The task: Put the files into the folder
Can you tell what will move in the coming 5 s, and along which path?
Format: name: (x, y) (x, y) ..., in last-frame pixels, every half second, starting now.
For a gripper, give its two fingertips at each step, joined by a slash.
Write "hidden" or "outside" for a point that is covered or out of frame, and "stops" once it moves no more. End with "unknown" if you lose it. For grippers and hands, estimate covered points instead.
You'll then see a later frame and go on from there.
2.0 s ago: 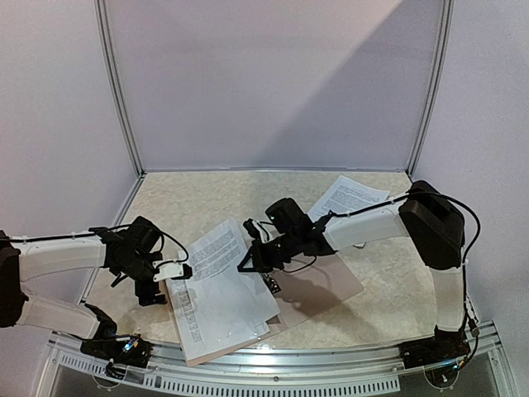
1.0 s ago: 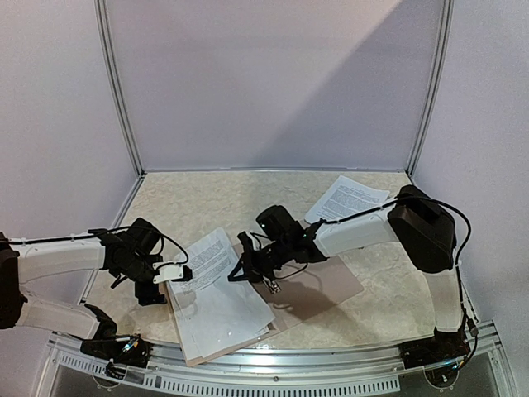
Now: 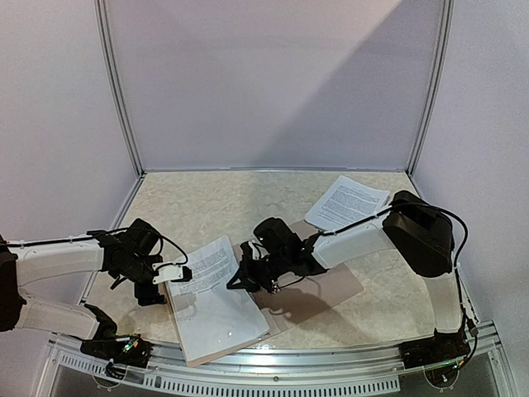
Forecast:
robot's left gripper: (163, 277)/(164, 304) (163, 277)/(164, 304) (160, 273)/(162, 302) (147, 270)/(148, 301) (149, 219)/(157, 255) (166, 219)/(172, 253) (200, 209)/(207, 237) (212, 230)/(216, 259) (213, 236)/(215, 265) stops
robot's right gripper: (228, 286)/(228, 286) (226, 290)/(226, 290) (224, 286)/(232, 290) (230, 248)/(253, 245) (301, 196)/(324, 195) (339, 207)/(351, 210) (286, 274)/(290, 273) (279, 288)/(284, 288) (272, 289)/(276, 289) (271, 290)/(273, 290) (269, 291)/(271, 291)

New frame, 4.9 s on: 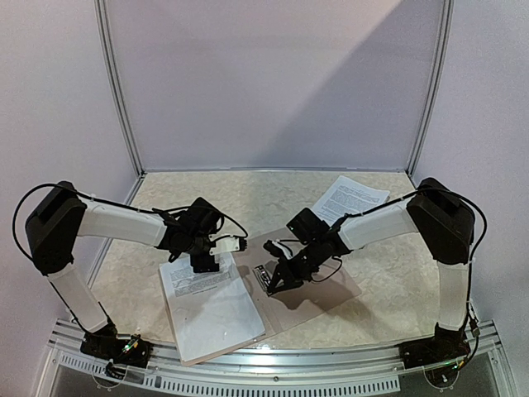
robot's left gripper: (214, 236)/(215, 265) (214, 237)/(215, 265) (214, 234)/(215, 263) (214, 234)/(215, 263) (214, 235)/(215, 263) (214, 235)/(215, 264) (213, 234)/(215, 263) (213, 234)/(213, 263) (214, 233)/(213, 262) (218, 219)/(218, 250) (216, 219)/(215, 250)
robot's right gripper: (270, 291)/(271, 291) (271, 292)/(272, 292) (272, 284)/(273, 283) (270, 286)/(273, 285) (272, 286)/(274, 286) (271, 288)/(276, 286) (270, 286)/(273, 284) (268, 283)/(275, 281) (293, 254)/(300, 254) (376, 201)/(387, 210) (371, 206)/(379, 214)

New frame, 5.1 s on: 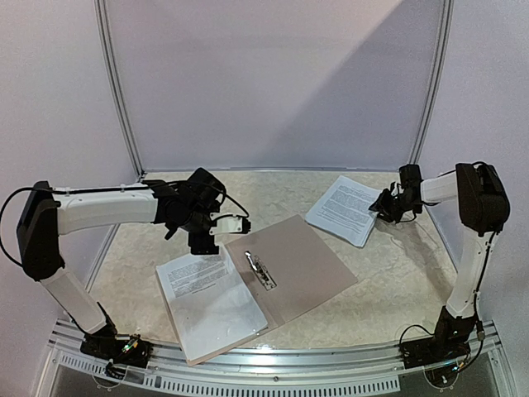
white sheet full of dense text: (346, 210) (345, 208) (345, 229) (347, 234) (348, 234) (347, 234) (346, 234) (341, 218) (331, 173) (271, 208) (272, 203)
white sheet with short text: (347, 212) (346, 208) (350, 229) (354, 234) stops
robot's left gripper: (216, 219)/(216, 250) (220, 213)/(221, 245) (240, 217)/(239, 249) (281, 234)/(275, 265) (288, 234)/(283, 263) (288, 233)/(284, 263) (288, 233)/(284, 262) (288, 234)/(283, 264) (260, 171)/(263, 208) (233, 149)/(239, 187) (238, 183)/(238, 184)
robot's right gripper: (370, 208)/(376, 214) (366, 198)/(366, 199) (371, 220)/(375, 224) (390, 226)/(402, 230) (376, 230)/(388, 236) (374, 234)/(382, 239) (369, 234)/(376, 240) (368, 234)/(368, 234) (338, 166)/(338, 166) (295, 193)/(295, 192) (298, 185)/(298, 184)

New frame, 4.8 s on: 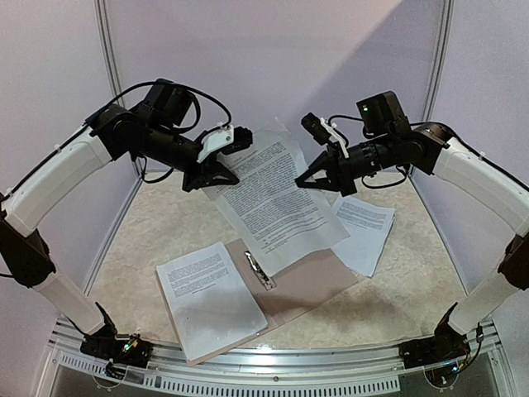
white sheet full of dense text: (273, 200) (271, 208) (287, 205) (306, 253) (300, 266) (297, 263) stops
robot's left gripper: (237, 176)/(238, 183) (239, 188)/(239, 189) (222, 169)/(224, 205) (166, 234)/(175, 261) (161, 243)/(171, 270) (163, 239)/(173, 266) (163, 238)/(173, 266) (164, 236)/(173, 263) (165, 231)/(174, 259) stops
robot's right gripper: (298, 182)/(298, 182) (296, 197)/(302, 182) (301, 191)/(302, 191) (320, 239)/(320, 239) (314, 255)/(314, 255) (308, 251)/(308, 251) (304, 246)/(314, 251) (317, 228)/(337, 229) (393, 211)/(400, 214) (395, 204)/(401, 208) (389, 205)/(392, 208)

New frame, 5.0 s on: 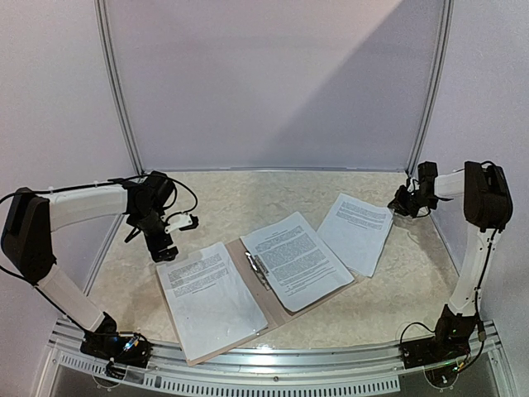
white sheet with short text: (356, 234) (355, 234) (332, 227) (293, 214) (255, 203) (260, 213) (261, 211) (261, 212) (260, 213) (260, 212) (262, 203)
robot's left gripper: (162, 232)/(172, 259) (162, 232)/(172, 259) (163, 230)/(173, 257) (171, 161)/(182, 192) (191, 140)/(192, 184) (208, 188)/(205, 201) (207, 168)/(206, 190) (217, 171)/(217, 181) (218, 153)/(218, 173) (232, 173)/(232, 179) (228, 182)/(228, 182)
robot's right gripper: (389, 205)/(391, 207) (381, 206)/(385, 210) (384, 198)/(384, 198) (351, 134)/(351, 134) (255, 158)/(255, 157) (250, 158)/(250, 158) (250, 161)/(250, 161) (251, 162)/(251, 162) (257, 165)/(257, 164) (261, 167)/(261, 167) (269, 194)/(273, 173)

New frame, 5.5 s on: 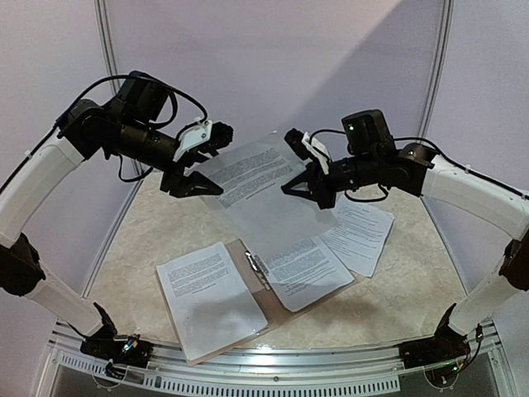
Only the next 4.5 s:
white sheet with short text: (264, 194) (287, 226) (305, 253) (301, 256) (299, 257) (297, 261) (295, 262) stops
robot's left gripper: (224, 166)/(221, 192) (172, 196)/(180, 227) (149, 254)/(155, 283) (150, 255)/(157, 284) (150, 255)/(158, 284) (151, 255)/(158, 284) (138, 253)/(147, 282) (136, 255)/(145, 283) (138, 249)/(148, 278) (141, 249)/(150, 278)
robot's right gripper: (285, 188)/(285, 188) (312, 210)/(312, 210) (312, 241)/(313, 241) (307, 244)/(307, 244) (305, 243)/(307, 244) (315, 230)/(334, 229) (319, 223)/(328, 220) (307, 224)/(316, 220) (343, 194)/(367, 191) (381, 228)/(394, 242)

